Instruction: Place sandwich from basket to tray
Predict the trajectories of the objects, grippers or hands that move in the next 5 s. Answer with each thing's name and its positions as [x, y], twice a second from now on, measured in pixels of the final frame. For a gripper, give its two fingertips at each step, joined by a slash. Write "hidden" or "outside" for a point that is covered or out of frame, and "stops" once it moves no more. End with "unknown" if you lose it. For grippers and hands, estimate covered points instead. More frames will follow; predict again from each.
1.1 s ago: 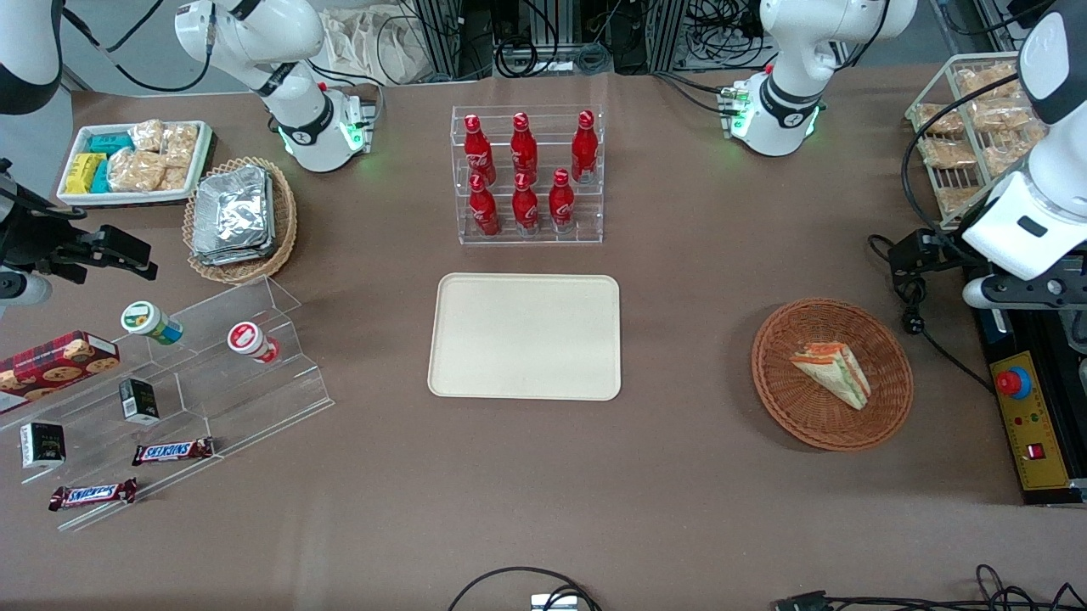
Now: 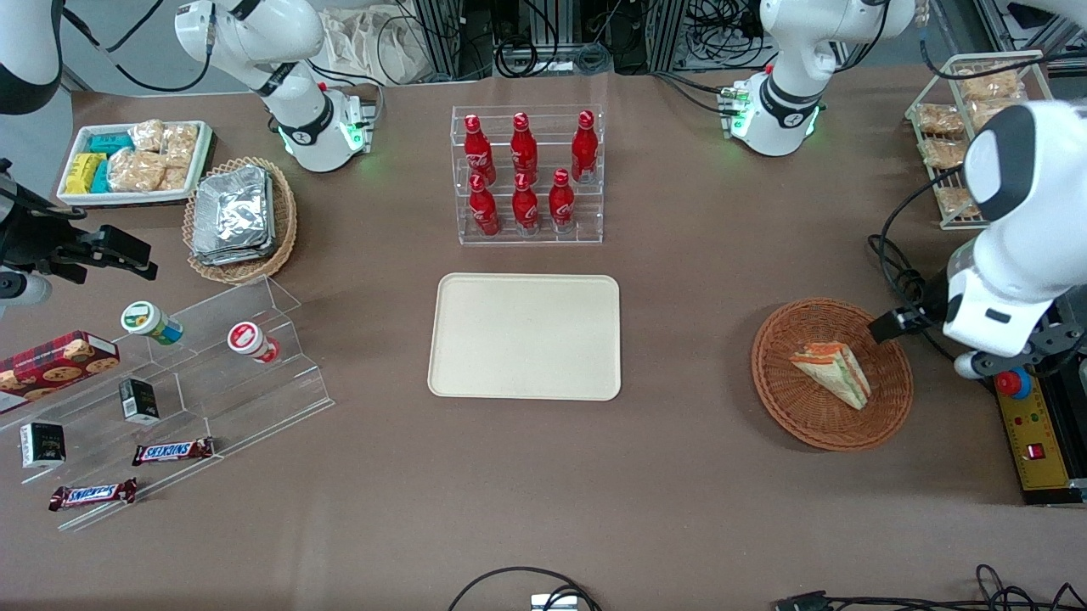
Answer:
wrapped triangular sandwich: [834, 372] [834, 372] [834, 372] [834, 372] [834, 371] [838, 366] [807, 353] [749, 336] [691, 318] [647, 326] [608, 341]
gripper: [877, 338]/[933, 316] [838, 366]/[879, 338] [827, 369]/[862, 341] [827, 374]/[862, 346] [826, 373]/[855, 348] [834, 361]/[842, 354] [864, 343]/[873, 341] [860, 302]/[870, 304] [712, 274]/[722, 276] [620, 300]/[629, 301] [585, 334]/[593, 335]

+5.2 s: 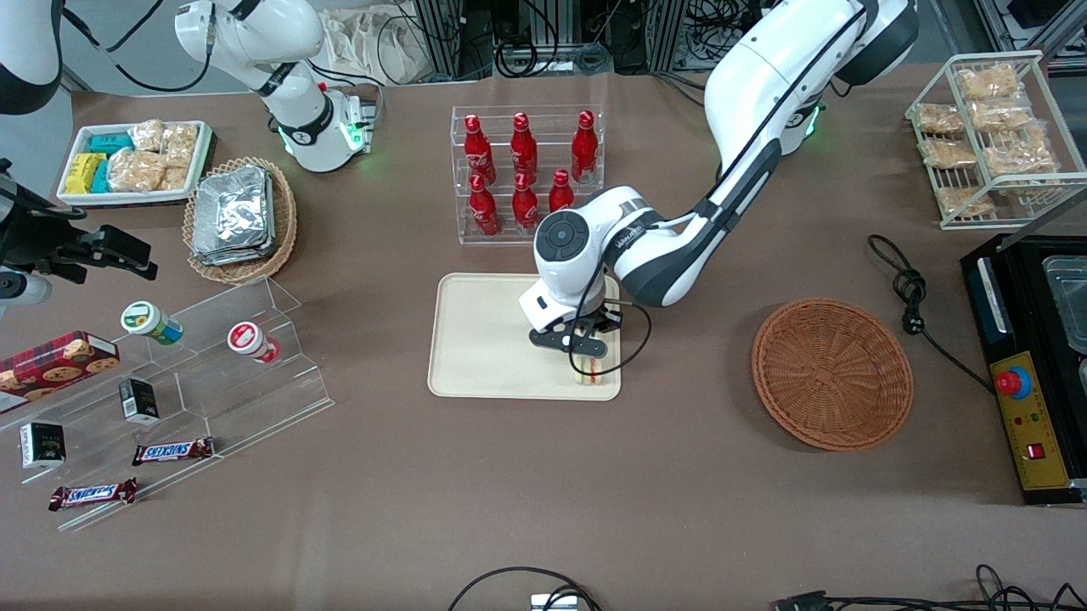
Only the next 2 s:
gripper: [586, 331]/[593, 332] [588, 329]/[595, 330] [574, 327]/[602, 331] [562, 327]/[607, 334] [600, 343]/[655, 347]

